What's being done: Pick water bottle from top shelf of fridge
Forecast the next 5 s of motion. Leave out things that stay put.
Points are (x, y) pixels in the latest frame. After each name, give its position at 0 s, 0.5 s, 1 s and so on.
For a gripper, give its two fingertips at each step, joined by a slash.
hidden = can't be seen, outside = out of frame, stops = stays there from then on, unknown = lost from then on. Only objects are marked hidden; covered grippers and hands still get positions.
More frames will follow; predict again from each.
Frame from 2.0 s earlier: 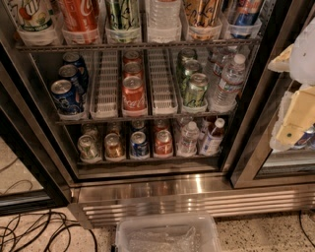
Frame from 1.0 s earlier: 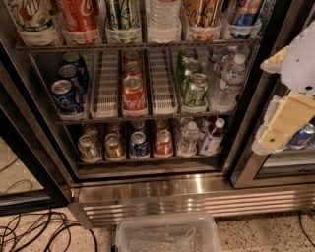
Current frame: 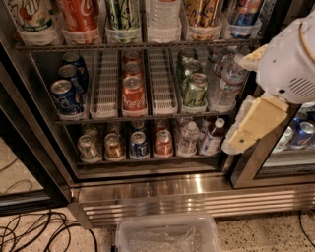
robot gripper with yellow fingers: (225, 150)/(239, 62) (198, 128)/(224, 43) (172, 103)/(214, 23) (162, 98)/(210, 18) (153, 92)/(205, 14) (125, 89)/(189, 11) (107, 84)/(184, 6) (106, 82)/(185, 5) (103, 74)/(186, 1) (96, 63)/(188, 5) (89, 49)/(189, 4)

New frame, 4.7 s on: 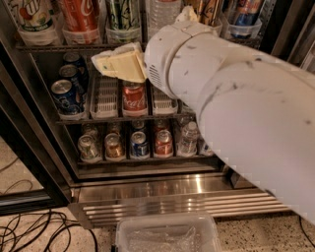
robot gripper with yellow fingers: (93, 59)/(189, 7) (87, 45)/(189, 2) (83, 38)/(186, 0) (91, 40)/(189, 8) (108, 41)/(188, 17) (114, 35)/(182, 14) (117, 26)/(179, 6) (119, 17)/(181, 0) (123, 11)/(186, 0) (127, 10)/(189, 0) (131, 10)/(192, 0)

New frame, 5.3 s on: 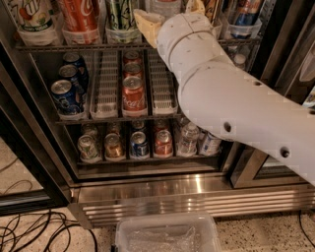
clear plastic water bottle: (164, 15) (164, 15) (164, 15) (164, 15) (164, 14) (164, 14) (163, 13) (161, 8) hidden hidden (165, 3)
robot gripper with yellow fingers: (135, 10)/(194, 0) (139, 10)/(194, 0) (140, 9)/(192, 0) (139, 6)/(189, 0) (140, 2)/(185, 0) (143, 1)/(183, 0) (144, 0)/(182, 0) (142, 0)/(179, 0) (140, 0)/(176, 0) (141, 0)/(174, 0) (147, 0)/(176, 0)

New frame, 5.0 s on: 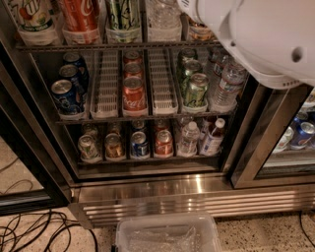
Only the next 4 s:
clear plastic water bottle: (165, 3) (159, 15) (149, 23) (146, 24) (136, 27) (131, 30) (123, 38) (122, 54) (121, 70)
robot gripper with yellow fingers: (147, 0)/(176, 0) (138, 15)/(163, 5) (125, 27)/(151, 13) (122, 28)/(147, 15) (112, 32)/(137, 18) (105, 36)/(132, 22) (96, 48)/(124, 34) (95, 66)/(122, 52) (94, 85)/(121, 70)

